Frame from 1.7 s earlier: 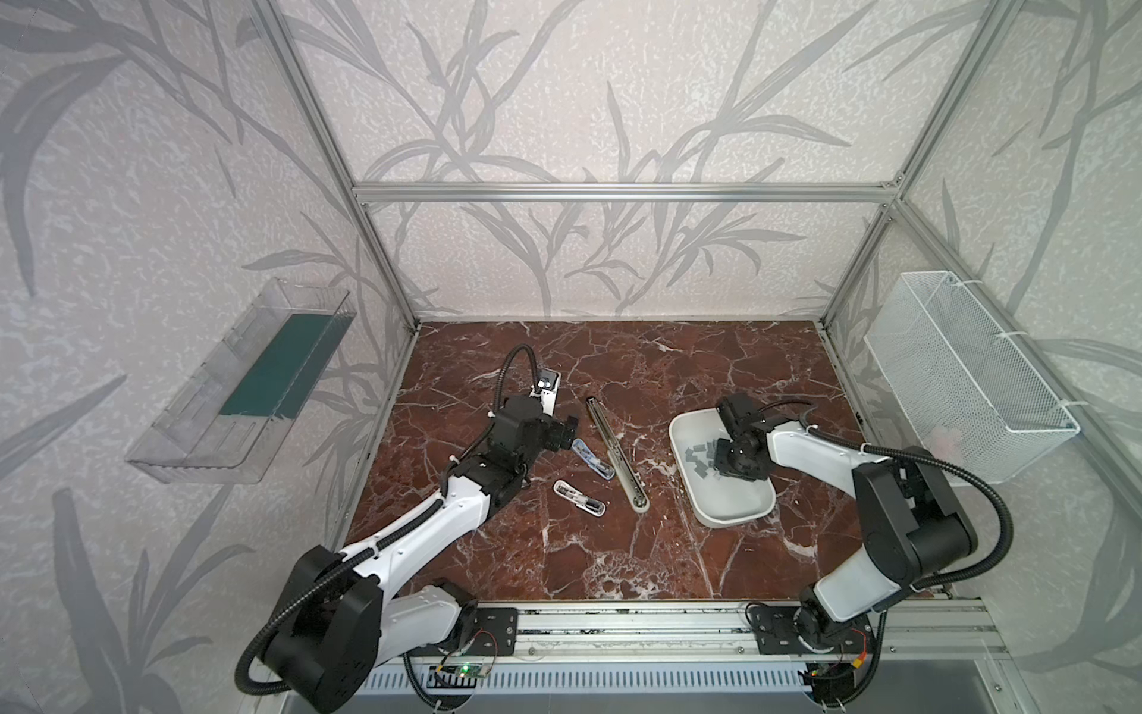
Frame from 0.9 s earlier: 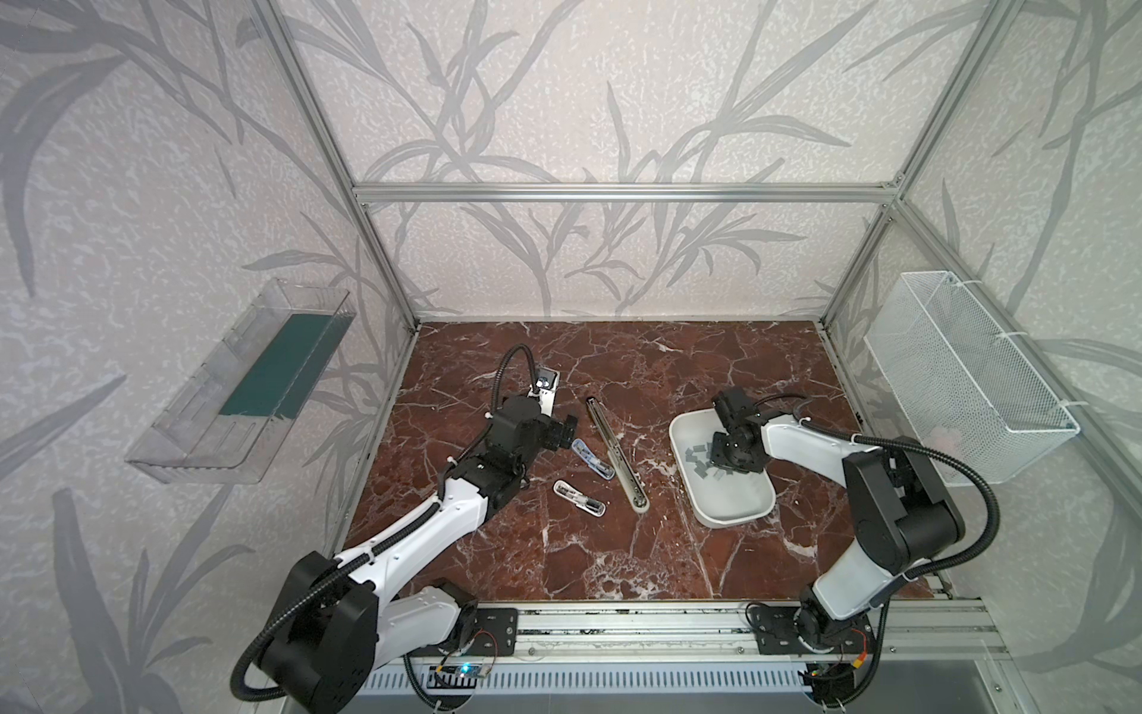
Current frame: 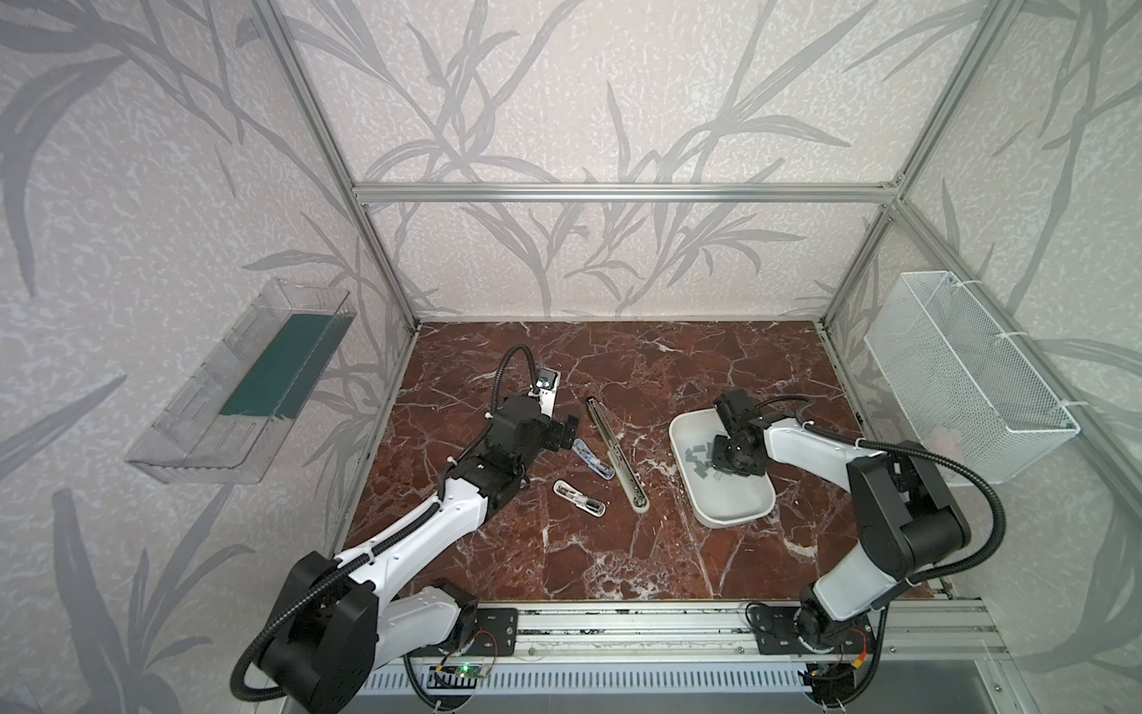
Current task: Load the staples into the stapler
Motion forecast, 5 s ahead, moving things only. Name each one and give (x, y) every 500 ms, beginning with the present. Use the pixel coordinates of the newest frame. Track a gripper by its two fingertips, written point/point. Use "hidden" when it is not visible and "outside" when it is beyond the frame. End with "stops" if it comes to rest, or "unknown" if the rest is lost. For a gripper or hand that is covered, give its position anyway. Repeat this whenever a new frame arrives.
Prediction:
robot's left gripper: (531, 393)/(574, 408) (533, 396)/(576, 410) (522, 414)/(567, 418) (519, 437)/(561, 440) (499, 450)/(545, 450) (502, 460)/(546, 460) stops
robot's right gripper: (727, 465)/(732, 466) (729, 449)/(734, 450) (670, 440)/(674, 438) (643, 467)/(647, 464) (632, 476)/(636, 474) (631, 481)/(635, 479) (630, 481)/(634, 479) (631, 483)/(635, 480) (634, 487)/(639, 485) stops

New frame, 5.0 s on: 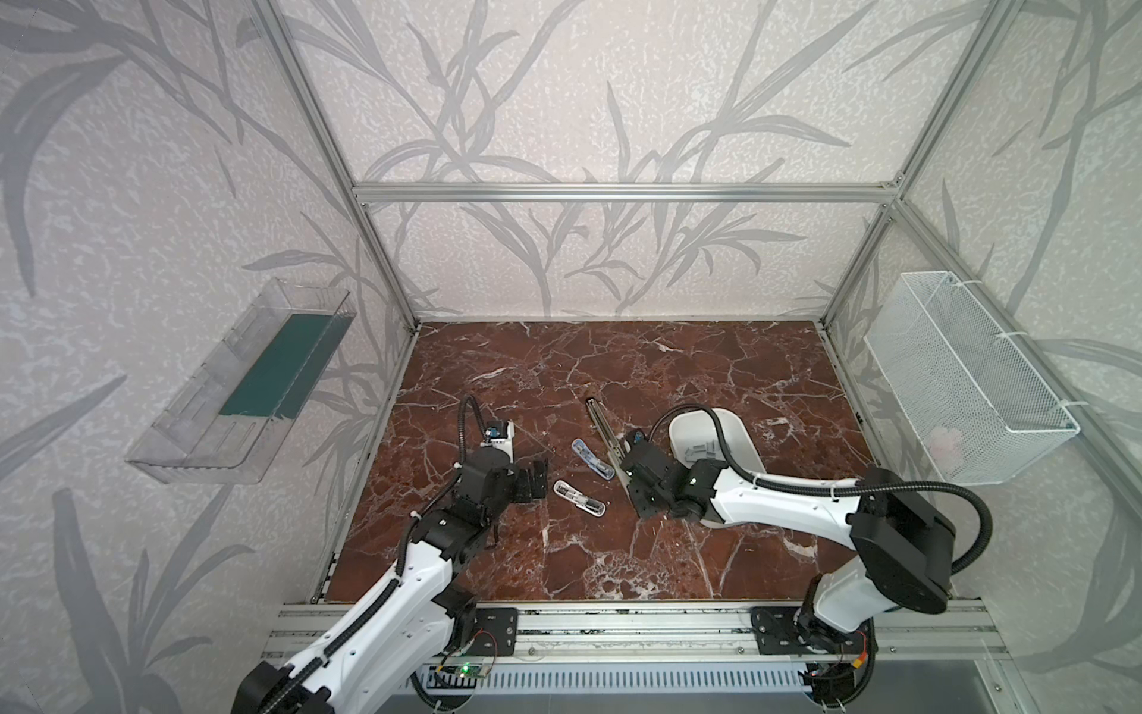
robot's right gripper: (635, 490)/(648, 484) (681, 453)/(692, 451) (728, 454)/(742, 455) (715, 461)/(729, 464) (713, 469)/(727, 472) (718, 472)/(726, 473) (716, 469)/(724, 470) (717, 468)/(723, 469) (719, 447)/(724, 447) (606, 441)/(610, 438) (589, 459)/(592, 455)

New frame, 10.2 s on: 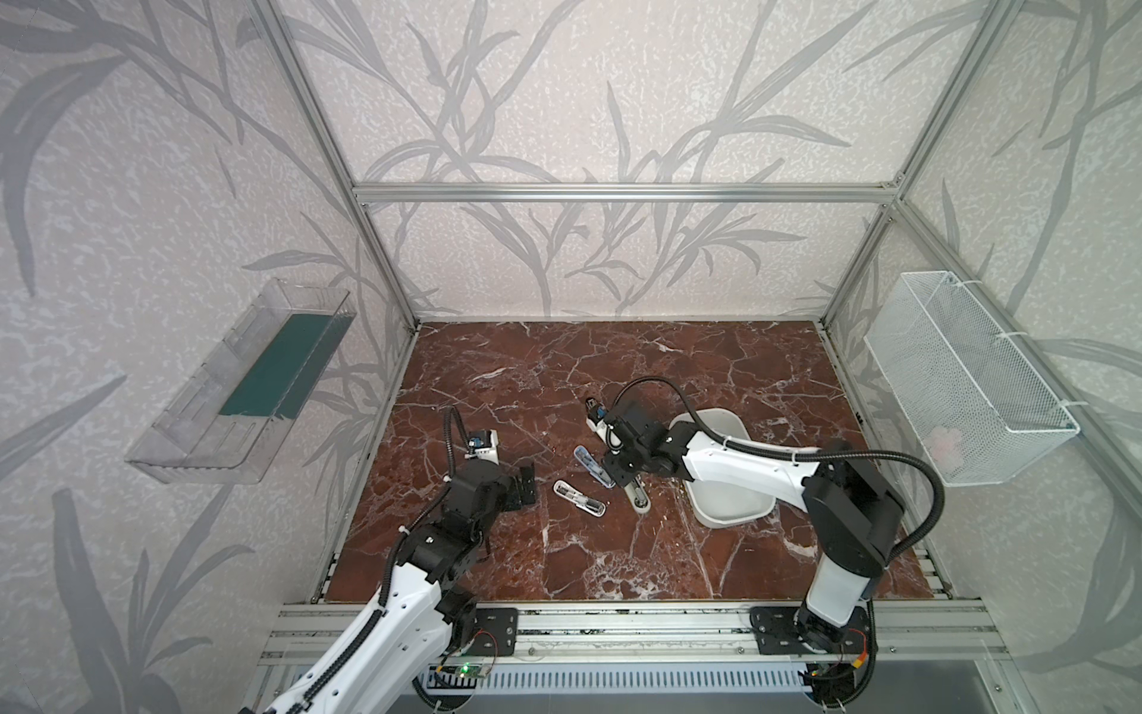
robot's right gripper: (606, 463)/(612, 458) (701, 433)/(711, 431) (722, 455)/(735, 457) (703, 456)/(717, 460) (691, 450)/(703, 451) (691, 456)/(701, 457) (694, 463)/(701, 463) (704, 467)/(713, 468) (716, 469)/(725, 470) (708, 467)/(723, 468) (709, 482)/(724, 482)

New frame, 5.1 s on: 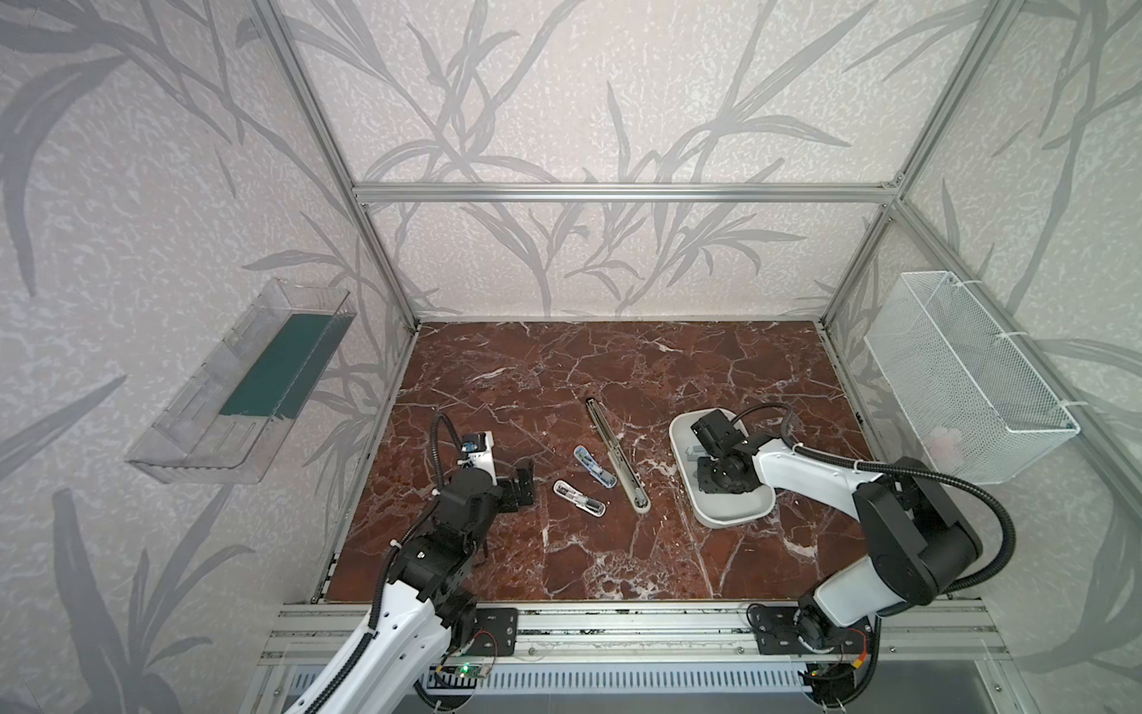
robot's right gripper: (710, 481)/(723, 481) (718, 477)/(727, 479) (715, 474)/(725, 476) (716, 474)/(723, 475) (715, 470)/(720, 470) (656, 442)/(661, 440) (599, 492)/(602, 488) (593, 499)/(596, 494) stops

